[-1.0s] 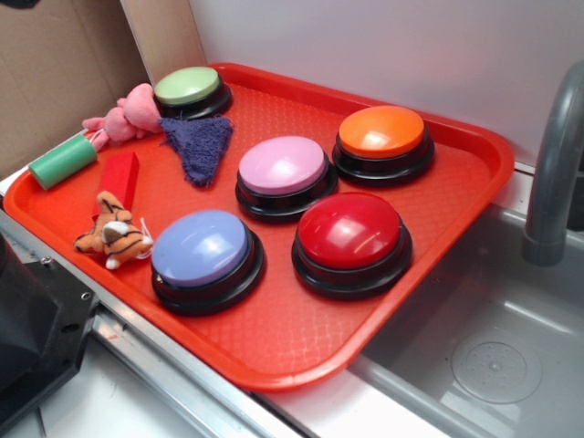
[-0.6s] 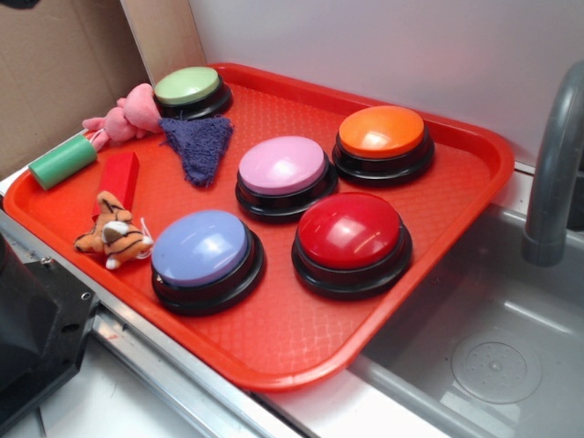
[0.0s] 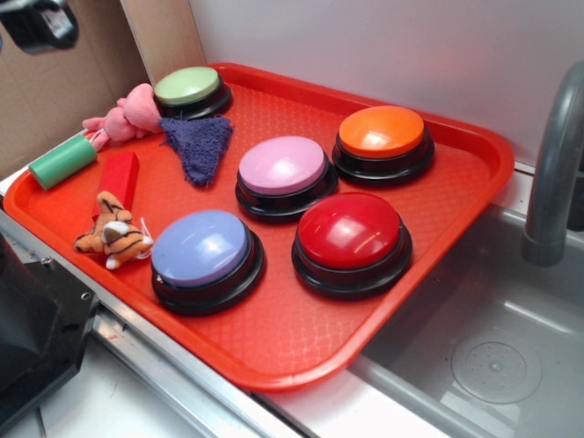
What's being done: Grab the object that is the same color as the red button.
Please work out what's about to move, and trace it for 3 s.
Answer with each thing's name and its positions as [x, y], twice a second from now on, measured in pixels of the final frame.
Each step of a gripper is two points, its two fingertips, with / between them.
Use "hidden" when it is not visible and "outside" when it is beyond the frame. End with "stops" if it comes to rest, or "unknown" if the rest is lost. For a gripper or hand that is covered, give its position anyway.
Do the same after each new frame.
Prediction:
red rectangular block: [116, 186] [116, 186] [116, 186] [115, 186] [107, 183] [91, 162] [78, 120]
robot's right gripper: [0, 60]/[62, 50] [33, 116]/[101, 96] [76, 174]/[141, 154] [90, 200]/[149, 180] [95, 204]/[139, 189] [84, 160]/[130, 152] [95, 105]/[137, 104]

